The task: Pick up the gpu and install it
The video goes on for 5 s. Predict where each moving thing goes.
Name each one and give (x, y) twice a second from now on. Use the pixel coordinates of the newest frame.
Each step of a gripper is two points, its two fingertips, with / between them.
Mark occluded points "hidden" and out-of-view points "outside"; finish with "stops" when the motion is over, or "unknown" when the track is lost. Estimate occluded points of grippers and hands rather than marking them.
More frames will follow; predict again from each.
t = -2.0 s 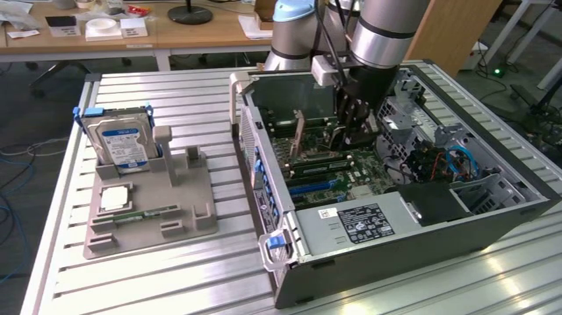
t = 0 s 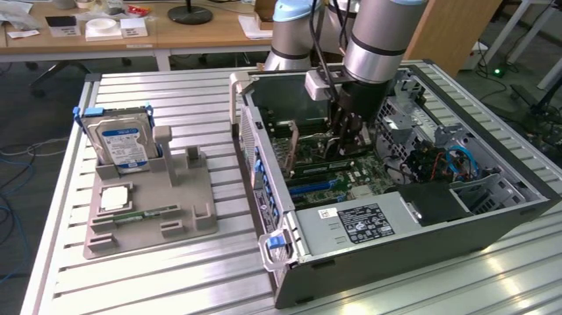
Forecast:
graphics card: (327, 145) (326, 148) (325, 150) (324, 153) (322, 154) (320, 155) (320, 155) (320, 157) stops
gripper: (334, 152)/(338, 159) (334, 154)/(337, 161) (333, 156)/(336, 163) (332, 159)/(335, 166) (330, 160)/(333, 167) (327, 161)/(330, 168) (327, 161)/(330, 168) (327, 163)/(331, 170) stops

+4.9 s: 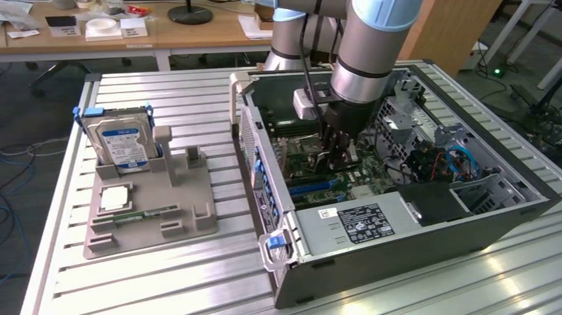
graphics card: (316, 159) (315, 160) (316, 162) (316, 164) (315, 166) (314, 168) (313, 169) stops
gripper: (325, 165)/(328, 173) (324, 167)/(327, 174) (325, 170)/(328, 177) (324, 171)/(327, 178) (321, 172)/(325, 180) (321, 175)/(324, 182) (319, 176)/(322, 184) (317, 177)/(320, 184) stops

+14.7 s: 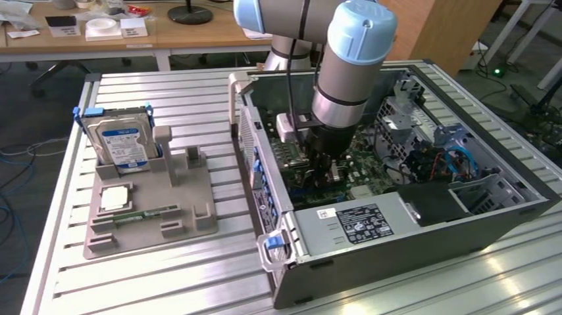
gripper: (311, 182)/(313, 189) (311, 182)/(313, 189) (311, 182)/(313, 189) (310, 180)/(314, 190) (311, 177)/(315, 187) (312, 171)/(316, 181) (314, 167)/(318, 177) (315, 163)/(319, 174) (315, 162)/(319, 173) (317, 166)/(318, 169) (317, 168)/(317, 168)

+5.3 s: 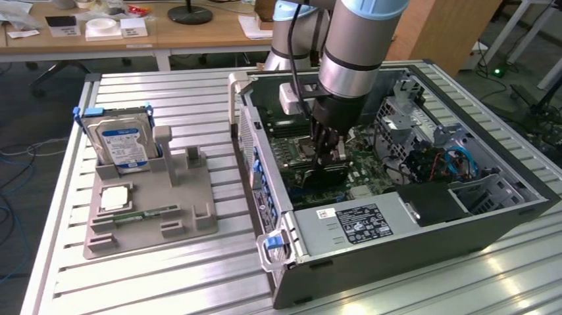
gripper: (317, 168)/(317, 168) (317, 168)/(317, 168) (317, 168)/(317, 168) (314, 168)/(314, 168) (312, 169)/(312, 169) (312, 169)/(312, 169) (306, 169)/(306, 169) (299, 170)/(299, 170) (291, 170)/(291, 170) (288, 169)/(288, 169) (286, 168)/(286, 168)

